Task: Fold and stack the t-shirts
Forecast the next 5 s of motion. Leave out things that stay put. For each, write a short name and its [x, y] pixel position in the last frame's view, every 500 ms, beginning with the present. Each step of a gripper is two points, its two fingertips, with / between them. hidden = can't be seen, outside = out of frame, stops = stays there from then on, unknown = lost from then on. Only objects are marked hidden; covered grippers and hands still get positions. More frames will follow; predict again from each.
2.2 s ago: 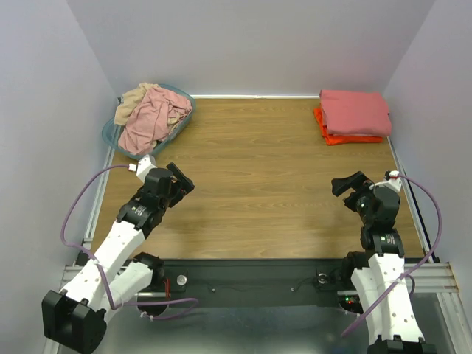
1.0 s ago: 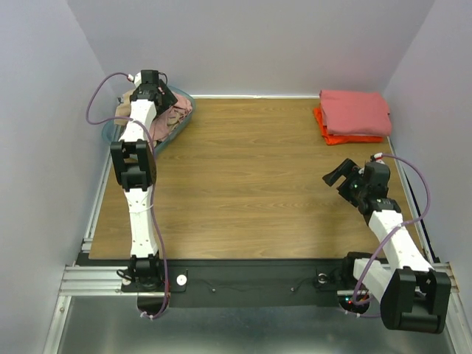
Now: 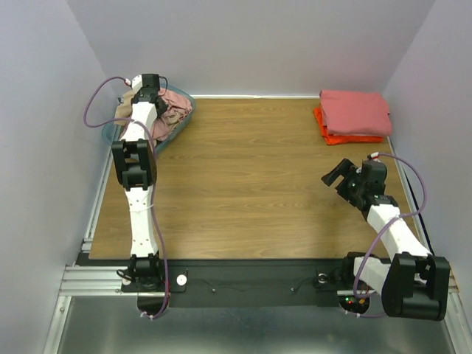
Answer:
dusty pink t-shirt: [153, 118] [155, 112] [156, 101] [221, 109] [289, 184] [287, 198] [287, 198] [286, 197] [283, 196] [276, 184] [262, 154]
robot's left gripper: [159, 114]/[161, 112] [149, 92]/[151, 90] [139, 59]/[142, 57] [211, 46]/[216, 46] [207, 129]/[233, 123] [219, 188]/[241, 182] [254, 203]/[270, 200] [266, 200]/[266, 200] [253, 197]/[253, 197] [224, 155]/[224, 155] [152, 121]/[152, 121]
robot's right gripper: [322, 178]/[339, 191] [319, 179]/[335, 192] [318, 178]/[335, 190] [321, 171]/[338, 181] [338, 168]/[358, 180] [326, 186]/[344, 199] [328, 192]/[345, 209] [323, 192]/[337, 208] [321, 192]/[325, 197] [335, 136]/[335, 136] [385, 86]/[385, 86]

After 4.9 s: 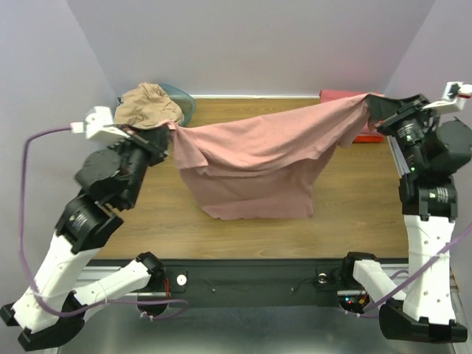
dusty pink t-shirt: [261, 158] [264, 140] [256, 77] [253, 130] [254, 177] [254, 177] [254, 178] [257, 183] [259, 188] stops
robot's left gripper: [170, 125]/[170, 125] [161, 93]/[161, 93] [167, 37]/[167, 37] [168, 141]/[168, 141] [152, 183]/[171, 167] [179, 192]/[197, 179] [210, 213]/[228, 202] [265, 252]/[286, 247] [310, 232]/[334, 234] [248, 181]/[273, 175] [205, 154]/[226, 146]
robot's right gripper: [370, 95]/[370, 95] [368, 65]/[368, 65] [364, 16]/[364, 16] [356, 113]/[356, 113] [341, 166]/[362, 180] [295, 177]/[317, 183] [285, 181]/[306, 187] [249, 148]/[268, 146] [256, 131]/[275, 123] [280, 123]/[302, 125] [263, 154]/[283, 157]

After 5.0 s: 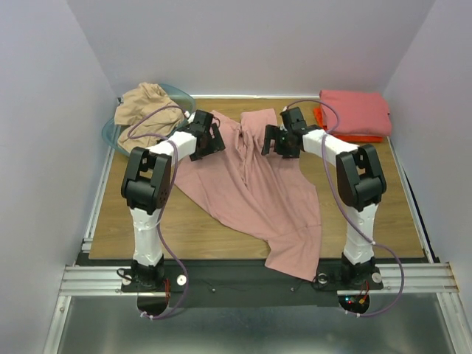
dusty pink t-shirt: [260, 189] [263, 180] [266, 175] stops
robot's left gripper: [202, 156]/[222, 148] [195, 164]/[214, 154] [188, 177]/[207, 165] [190, 181]/[210, 169] [202, 202]/[221, 193] [201, 212]/[212, 206] [197, 222]/[197, 222] [198, 228]/[198, 228] [199, 227]/[199, 227] [199, 225]/[199, 225] [197, 223]/[197, 223]
robot's right gripper: [263, 152]/[284, 156] [282, 135]/[302, 140] [293, 128]/[312, 134] [287, 143]/[308, 147] [307, 194]/[328, 203] [309, 196]/[330, 206] [311, 200]/[332, 211] [314, 197]/[335, 210] [322, 213]/[338, 233] [320, 225]/[337, 245] [326, 229]/[327, 231]

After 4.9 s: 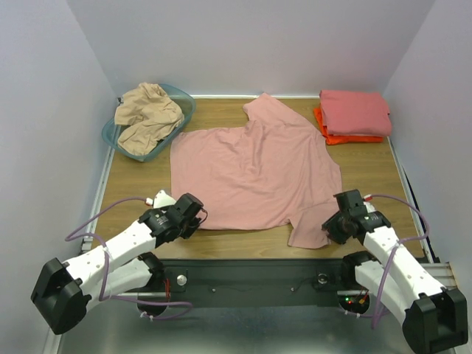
dusty pink t-shirt: [263, 176] [263, 175] [265, 180] [267, 183] [266, 175] [265, 170] [264, 168] [263, 168] [263, 168] [263, 168] [261, 165]
robot's left gripper: [197, 224]/[197, 224] [196, 224]/[196, 224] [200, 228]/[200, 228] [198, 228]/[198, 228] [197, 206]/[197, 206] [190, 188]/[190, 188] [183, 188]/[199, 171] [186, 189]/[203, 172] [193, 203]/[210, 188] stops
robot's right gripper: [324, 229]/[330, 236] [331, 212]/[331, 212] [351, 214]/[351, 214] [349, 220]/[349, 220] [341, 198]/[341, 198] [336, 175]/[336, 175] [321, 155]/[328, 160] [300, 162]/[321, 172] [296, 183]/[315, 194] [294, 183]/[313, 194] [285, 146]/[303, 156]

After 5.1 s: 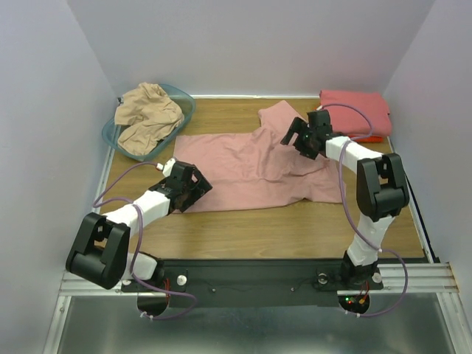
dusty pink t-shirt: [261, 164] [261, 165] [259, 164] [256, 162] [257, 162] [263, 168] [263, 186] [260, 191] stops
robot's left gripper: [192, 202]/[210, 187] [188, 206]/[206, 191] [188, 204]/[206, 189] [187, 207]/[206, 192] [192, 197]/[211, 183] [196, 201]/[213, 187] [191, 221]/[208, 205] [178, 215]/[197, 199] [177, 169]/[197, 154] [179, 162]/[196, 151] [178, 161]/[192, 152]
robot's right gripper: [283, 142]/[302, 153] [296, 152]/[316, 161] [283, 160]/[302, 169] [288, 145]/[308, 153] [306, 166]/[327, 176] [312, 188]/[330, 202] [321, 209]/[336, 228] [327, 209]/[341, 230] [318, 166]/[337, 180] [311, 144]/[332, 155] [308, 147]/[330, 156]

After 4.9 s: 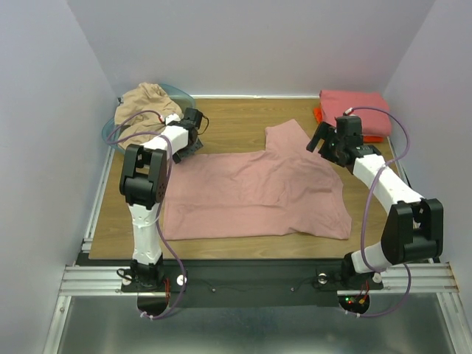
dusty pink t-shirt: [260, 191] [260, 190] [260, 190] [260, 190] [260, 191] [259, 197] [258, 202] [258, 201] [257, 198] [258, 203] [259, 204]
robot's left gripper: [178, 161]/[193, 151] [183, 158]/[185, 156] [184, 158]/[184, 158] [185, 159]/[185, 159] [186, 165]/[186, 165] [186, 170]/[186, 170] [183, 174]/[183, 174] [181, 159]/[181, 159] [181, 151]/[181, 151] [178, 181]/[178, 181] [171, 203]/[184, 191]
robot's right gripper: [309, 147]/[330, 156] [301, 126]/[322, 133] [278, 110]/[298, 110] [285, 119]/[293, 119] [293, 126]/[293, 126] [310, 156]/[310, 156] [325, 161]/[325, 161] [329, 161]/[329, 161] [329, 149]/[329, 149] [331, 174]/[331, 174] [324, 200]/[340, 208]

